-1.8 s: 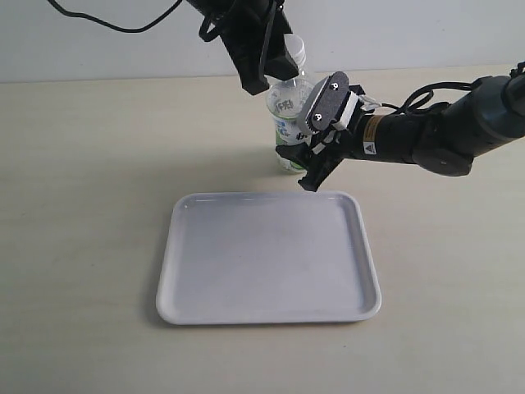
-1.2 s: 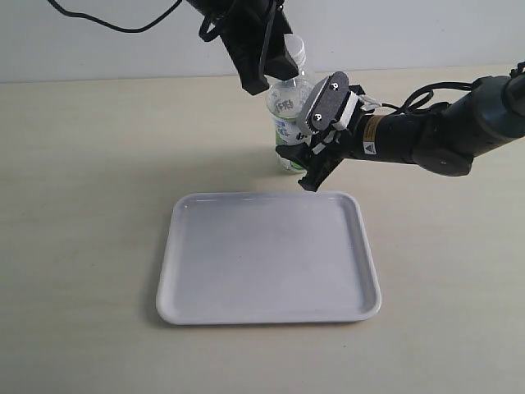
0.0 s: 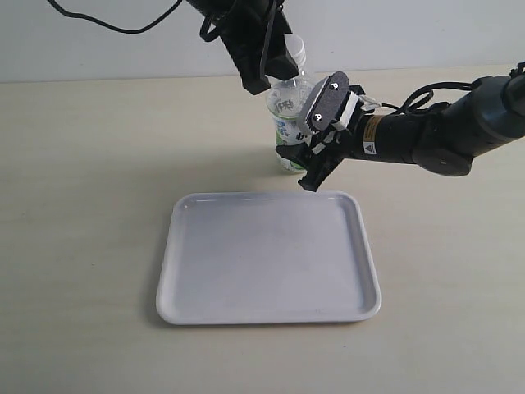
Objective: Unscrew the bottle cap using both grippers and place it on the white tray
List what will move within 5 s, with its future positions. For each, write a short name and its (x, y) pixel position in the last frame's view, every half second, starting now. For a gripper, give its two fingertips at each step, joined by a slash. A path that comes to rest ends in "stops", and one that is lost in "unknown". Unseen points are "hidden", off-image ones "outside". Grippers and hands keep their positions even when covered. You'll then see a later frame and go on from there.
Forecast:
white bottle cap: (290, 47) (290, 47) (290, 47) (290, 47) (290, 47) hidden hidden hidden hidden (264, 103) (251, 185)
robot's left gripper: (288, 42)/(294, 77) (287, 39)/(295, 79) (288, 41)/(295, 76) (286, 43)/(296, 75) (279, 48)/(301, 69) (276, 46)/(305, 58) (272, 45)/(301, 58) (275, 28)/(305, 42) (263, 29)/(290, 46) (248, 105)/(268, 126) (229, 201)/(238, 229)

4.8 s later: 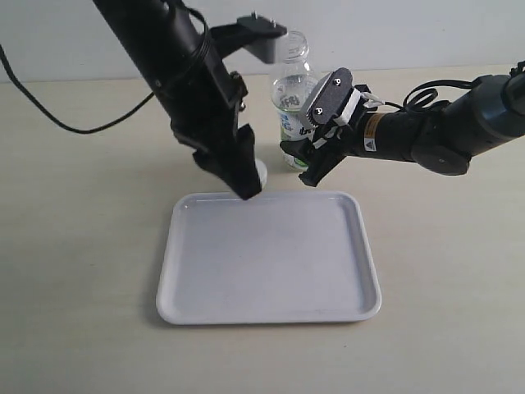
white bottle cap: (253, 173) (248, 203) (244, 232) (240, 256) stops
clear plastic bottle with lime label: (294, 105) (294, 105) (294, 105) (299, 104) (315, 100) (315, 101) (316, 102) (316, 103) (321, 99) stops
robot's left gripper: (242, 170)/(256, 193) (241, 199)/(251, 228) (237, 241)/(244, 271) (235, 235)/(247, 284) (226, 191)/(244, 244) (224, 194)/(242, 246) (224, 194)/(242, 246) (224, 194)/(241, 246) (221, 193)/(236, 246) (218, 197)/(233, 250) (217, 201)/(242, 249)
robot's right gripper: (284, 148)/(304, 114) (284, 148)/(304, 114) (284, 148)/(304, 114) (284, 147)/(304, 114) (300, 142)/(326, 116) (297, 146)/(322, 118) (297, 173)/(332, 130) (302, 149)/(344, 107) (323, 118)/(375, 81) (342, 125)/(403, 93) (387, 84)/(465, 62)

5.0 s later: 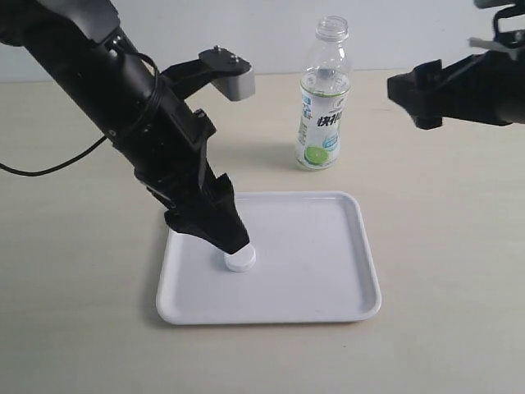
robot's left gripper: (217, 201)/(242, 249) (257, 199)/(290, 223) (276, 218)/(277, 219) (177, 86)/(178, 86) outside outside outside outside outside outside outside
robot's right gripper: (387, 84)/(465, 62) outside outside outside outside outside outside outside outside outside outside

